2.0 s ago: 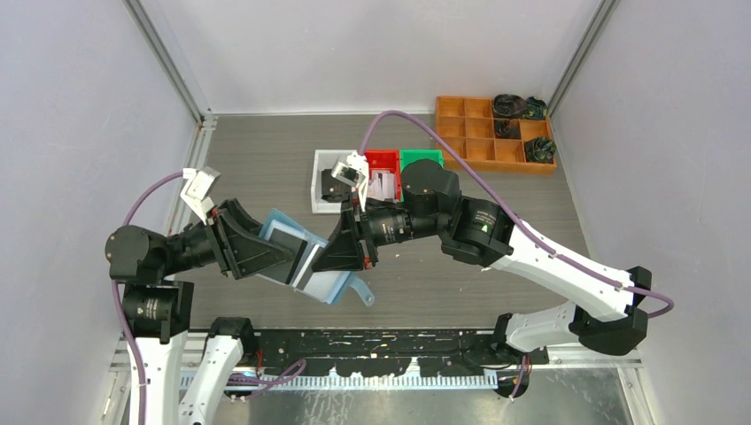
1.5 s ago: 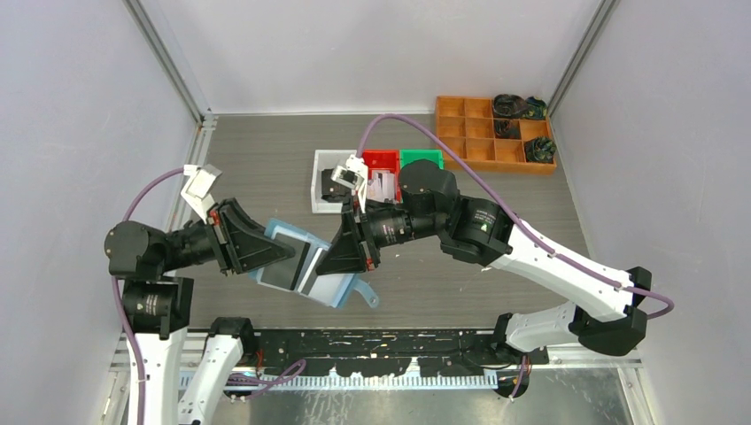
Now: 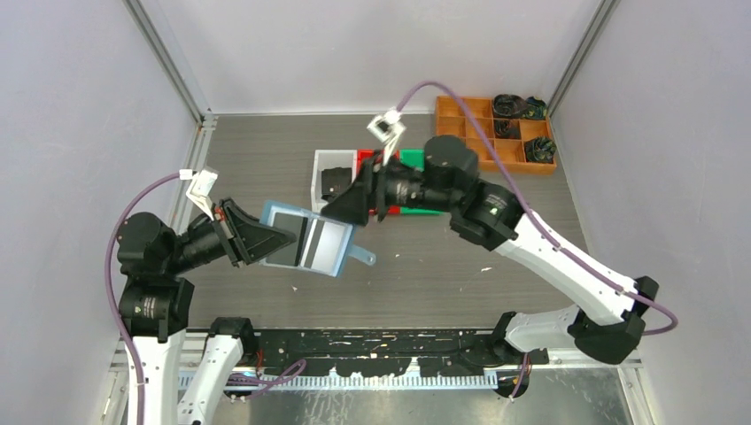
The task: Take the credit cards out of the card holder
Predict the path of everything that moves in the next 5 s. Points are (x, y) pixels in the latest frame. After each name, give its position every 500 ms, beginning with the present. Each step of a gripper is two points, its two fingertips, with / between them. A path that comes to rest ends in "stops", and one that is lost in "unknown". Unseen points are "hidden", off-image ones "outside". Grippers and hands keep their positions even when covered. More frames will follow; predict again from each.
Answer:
blue card holder: (306, 239) (304, 235) (302, 231) (300, 228) (295, 221) (299, 229) (298, 225) (295, 222) (292, 219) (298, 228) (301, 230)
black credit card: (290, 239) (289, 236) (288, 232) (287, 229) (282, 224) (286, 231) (285, 229) (282, 224) (280, 221) (286, 232) (299, 235)
silver card with black stripe: (324, 247) (323, 241) (323, 236) (323, 231) (315, 223) (321, 232) (320, 228) (316, 223) (313, 221) (320, 233) (323, 236)
robot's left gripper: (292, 231)/(293, 233) (288, 223)/(290, 224) (292, 222)/(293, 224) (291, 221)/(292, 222) (287, 216)/(288, 218) (290, 222)/(290, 224) (289, 220)/(290, 222) (287, 216)/(288, 218) (285, 212)/(286, 214) (289, 220)/(290, 223) (289, 222)/(290, 223)
robot's right gripper: (322, 211)/(332, 202) (315, 209)/(320, 206) (301, 226)/(305, 225) (297, 230)/(301, 227) (294, 223)/(295, 223) (302, 228)/(303, 228) (305, 231)/(310, 228) (289, 226)/(297, 223) (291, 223)/(292, 222) (296, 235)/(296, 235) (311, 239)/(311, 239)

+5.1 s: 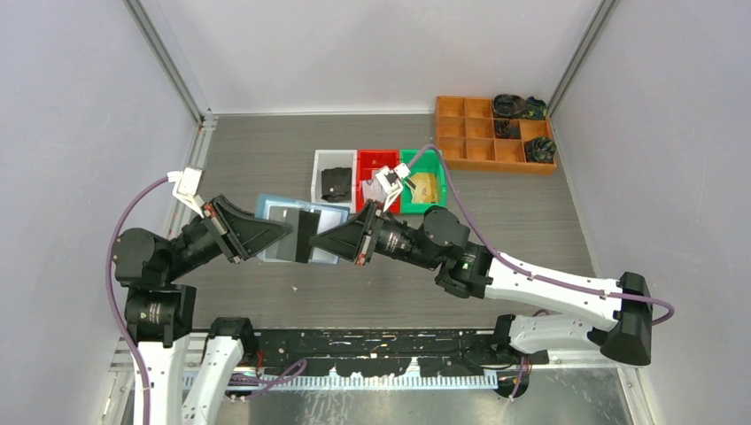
blue card holder: (302, 230) (293, 226) (298, 228) (293, 226) (295, 229) (296, 231) (297, 231) (297, 231) (289, 218) (284, 209) (286, 208)
black credit card: (300, 236) (297, 230) (305, 229) (370, 183) (351, 174) (339, 177) (336, 181) stops
silver card with black stripe: (324, 236) (313, 228) (319, 231) (312, 228) (314, 232) (315, 235) (316, 236) (317, 235) (311, 219) (307, 206) (308, 205)
robot's left gripper: (289, 222)/(290, 223) (287, 217)/(288, 219) (286, 219)/(287, 221) (282, 217)/(284, 220) (282, 220)/(285, 223) (284, 224)/(286, 227) (284, 224)/(286, 226) (284, 223)/(286, 225) (277, 211)/(279, 214) (271, 199)/(273, 200) (271, 198)/(273, 200)
robot's right gripper: (311, 239)/(311, 239) (300, 242)/(304, 239) (303, 228)/(303, 228) (377, 177)/(377, 177) (350, 173)/(350, 173) (333, 167)/(334, 167) (325, 176)/(333, 177) (321, 150)/(346, 154) (353, 193)/(361, 195) (316, 231)/(318, 224) (308, 219)/(307, 216)

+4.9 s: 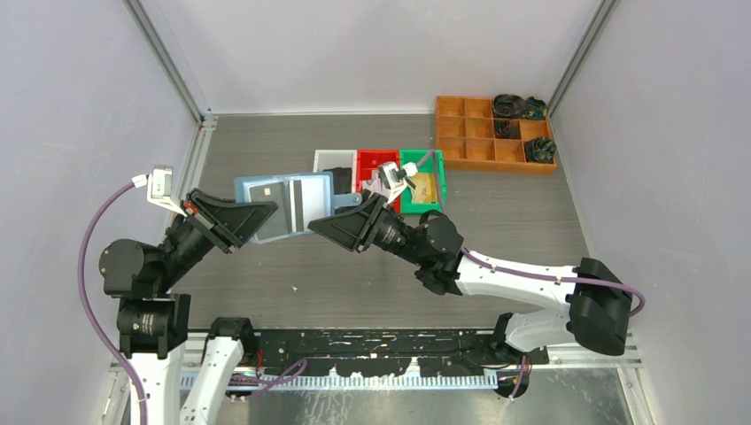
blue card holder: (285, 208) (288, 208) (309, 257) (298, 280) (294, 274) (294, 258) (300, 262) (314, 280) (319, 274) (320, 255) (315, 233)
silver card with black stripe: (307, 205) (308, 201) (314, 245) (301, 270) (295, 262) (291, 242) (293, 244) (300, 266) (303, 264) (304, 248) (298, 230)
robot's left gripper: (271, 199)/(273, 200) (271, 208)/(287, 224) (273, 228)/(289, 261) (292, 248)/(297, 268) (296, 266)/(296, 268) (289, 228)/(290, 229) (289, 228)/(296, 240) (299, 255)/(300, 265) (301, 269)/(300, 272) (303, 253)/(303, 254) (297, 228)/(297, 229)
robot's right gripper: (309, 222)/(308, 217) (311, 218)/(313, 217) (332, 263)/(333, 260) (316, 283)/(317, 280) (306, 285)/(308, 272) (311, 240)/(312, 237) (303, 237)/(304, 236) (309, 260)/(310, 259) (308, 258)/(309, 257) (326, 204)/(337, 201) (315, 231)/(321, 231)

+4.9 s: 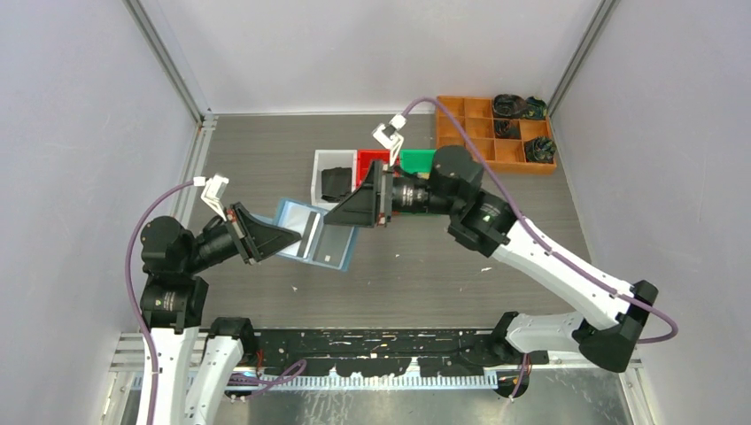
blue card holder: (316, 235) (312, 228) (308, 221) (301, 213) (302, 216) (305, 220) (302, 219) stops
silver card with black stripe: (299, 231) (296, 225) (292, 219) (286, 213) (287, 214) (291, 217) (289, 215) (285, 214) (288, 215) stops
robot's left gripper: (298, 231)/(298, 232) (296, 225)/(296, 225) (294, 221)/(295, 221) (287, 213)/(288, 213) (288, 214)/(289, 215) (291, 217)/(292, 217) (290, 216)/(290, 216) (285, 214)/(287, 216) stops
robot's right gripper: (324, 217)/(330, 215) (310, 238)/(317, 238) (303, 233)/(309, 233) (296, 224)/(298, 225) (298, 228)/(298, 228) (311, 231)/(311, 231) (303, 222)/(306, 223) (296, 222)/(296, 222) (300, 231)/(300, 231) (306, 229)/(306, 229) (307, 225)/(307, 226)

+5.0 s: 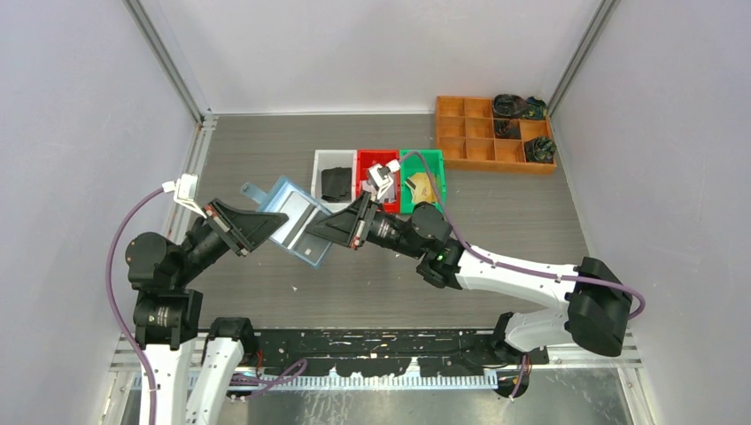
blue card holder: (297, 221) (294, 218) (291, 215) (286, 212) (283, 212) (291, 220) (294, 225) (298, 229) (301, 234) stops
silver card with black stripe: (292, 217) (295, 219) (298, 221) (319, 208) (350, 180) (351, 175) (365, 177) (379, 180) (380, 188) stops
robot's left gripper: (284, 212)/(285, 213) (282, 211)/(283, 212) (280, 211)/(282, 211) (267, 203)/(269, 203) (267, 202)/(270, 203) (278, 212)/(281, 213) (281, 216)/(283, 218) (285, 221)/(287, 223) stops
robot's right gripper: (307, 226)/(307, 226) (301, 223)/(301, 223) (306, 225)/(306, 225) (327, 222)/(327, 222) (369, 169)/(369, 170) (353, 180)/(353, 180) (378, 174)/(378, 174) (379, 176)/(379, 176) (374, 175)/(389, 177) (349, 179)/(361, 175) (329, 255)/(328, 247)

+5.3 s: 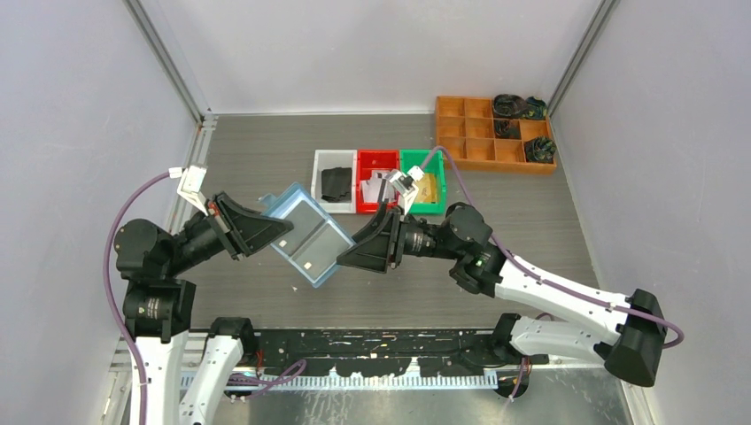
blue card holder: (309, 234) (310, 232) (308, 228) (305, 224) (299, 219) (304, 227) (302, 230) (302, 240) (304, 244) (298, 238) (298, 232)
robot's left gripper: (290, 219)/(290, 220) (289, 217)/(290, 218) (288, 214)/(289, 215) (287, 212)/(288, 213) (286, 210)/(286, 211) (286, 213)/(287, 214) (286, 218)/(287, 219) (277, 209)/(282, 213) (290, 220)/(292, 225) (292, 238)/(293, 240) (291, 224)/(292, 225)
robot's right gripper: (336, 258)/(336, 249) (334, 266)/(336, 260) (334, 255)/(337, 251) (329, 250)/(335, 243) (321, 245)/(331, 235) (317, 233)/(322, 219) (308, 230)/(309, 227) (309, 235)/(310, 233) (312, 242)/(313, 240) (302, 241)/(309, 232) (363, 214)/(369, 205)

